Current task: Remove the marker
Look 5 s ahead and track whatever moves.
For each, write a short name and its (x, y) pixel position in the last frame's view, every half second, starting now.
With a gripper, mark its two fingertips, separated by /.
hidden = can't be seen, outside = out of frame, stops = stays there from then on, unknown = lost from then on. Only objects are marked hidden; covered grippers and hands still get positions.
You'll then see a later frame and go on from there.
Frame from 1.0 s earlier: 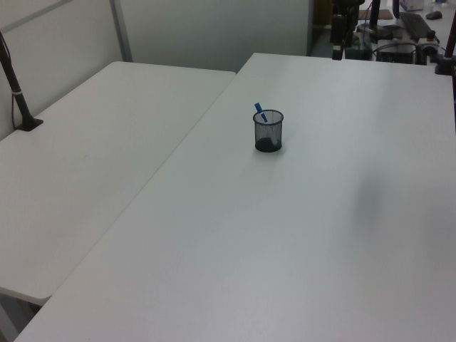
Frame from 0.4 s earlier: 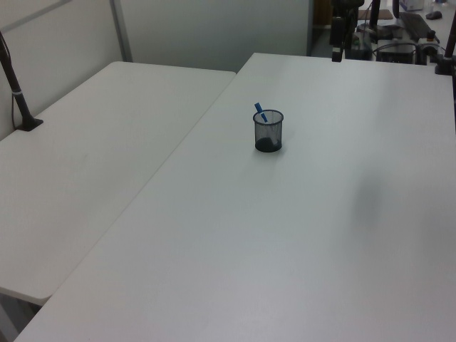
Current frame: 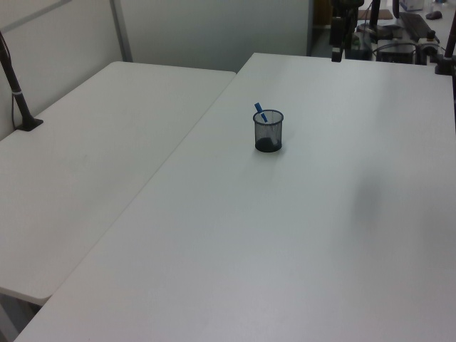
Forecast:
blue and white marker: (267, 125) (267, 125) (267, 125) (267, 125) (267, 125) (266, 123) (263, 109) (259, 86) (257, 123) (261, 164) (253, 190)
gripper: (346, 49)/(337, 61) (321, 55)/(310, 66) (282, 82)/(267, 95) (267, 100)/(250, 111) (261, 104)/(250, 112) (255, 107)/(251, 110) (250, 85)/(246, 88) (246, 53)/(241, 55) (241, 103)/(236, 106) (244, 149)/(239, 153) (252, 148)/(239, 161)

